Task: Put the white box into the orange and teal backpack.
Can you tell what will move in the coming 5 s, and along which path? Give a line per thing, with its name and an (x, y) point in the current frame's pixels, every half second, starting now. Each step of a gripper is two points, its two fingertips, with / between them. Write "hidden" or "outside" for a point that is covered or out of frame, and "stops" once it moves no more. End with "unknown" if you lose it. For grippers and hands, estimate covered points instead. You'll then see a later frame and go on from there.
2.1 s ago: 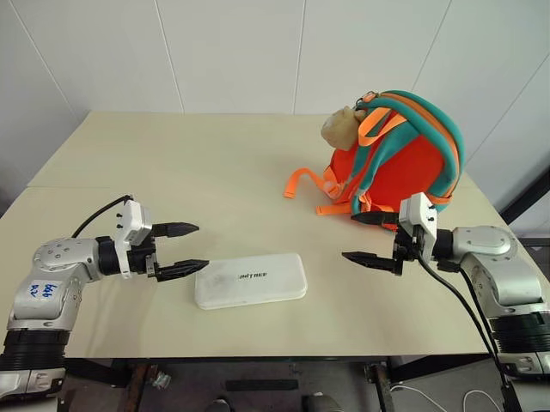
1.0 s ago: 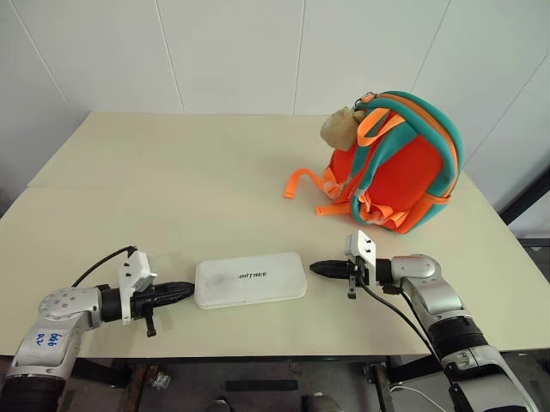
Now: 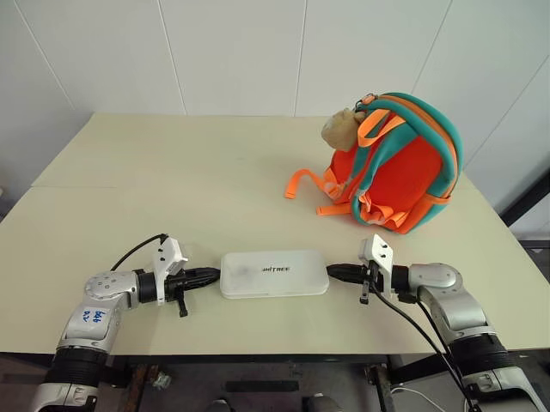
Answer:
white plastic box: (274, 274) (274, 274) (274, 274) (275, 272) (272, 270) (269, 268) (245, 263) (230, 258) (190, 237) (181, 227) (216, 212)
orange and teal backpack: (396, 163) (396, 163) (396, 163) (396, 163) (396, 163) (396, 163) (394, 161) (381, 162) (328, 177) (324, 220) (329, 224)
beige plush keychain: (341, 129) (341, 129) (341, 129) (341, 129) (341, 129) (341, 129) (340, 125) (327, 126) (271, 161) (275, 228) (274, 237)
left gripper: (220, 272)/(220, 276) (207, 261)/(216, 276) (211, 268)/(216, 262) (232, 284)/(240, 271) (237, 282)/(244, 272) (241, 279)/(248, 272) (224, 276)/(229, 270) (212, 274)/(216, 268) (178, 255)/(180, 249) (166, 249)/(170, 245) (190, 229)/(196, 236)
right gripper: (327, 269)/(327, 272) (348, 248)/(340, 273) (339, 261)/(333, 291) (323, 261)/(313, 290) (333, 255)/(323, 284) (343, 249)/(332, 278) (363, 197)/(347, 217) (343, 160)/(327, 171) (299, 187)/(290, 195) (325, 264)/(319, 277) (315, 268)/(308, 280)

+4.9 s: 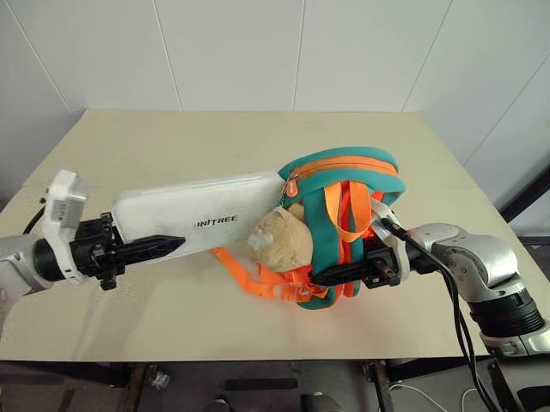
white plastic box: (202, 216) (270, 197) hidden hidden hidden hidden hidden hidden hidden hidden hidden
orange and teal backpack: (330, 224) (325, 222) (326, 223) (319, 228) stops
beige plush keychain: (280, 240) (249, 225) (256, 227) (252, 238) (253, 233) (254, 228) (258, 220) (258, 224) (259, 225) (254, 217) (236, 215)
left gripper: (179, 237)/(186, 239) (234, 199)/(239, 221) (278, 193)/(283, 213) (250, 194)/(255, 235) (231, 210)/(225, 232) (240, 211)/(238, 216) (260, 205)/(259, 214) (238, 197)/(236, 222) (242, 204)/(243, 248) (243, 203)/(249, 234) (226, 203)/(234, 227)
right gripper: (316, 268)/(309, 280) (308, 268)/(302, 280) (306, 268)/(299, 280) (301, 271)/(294, 283) (301, 269)/(294, 280) stops

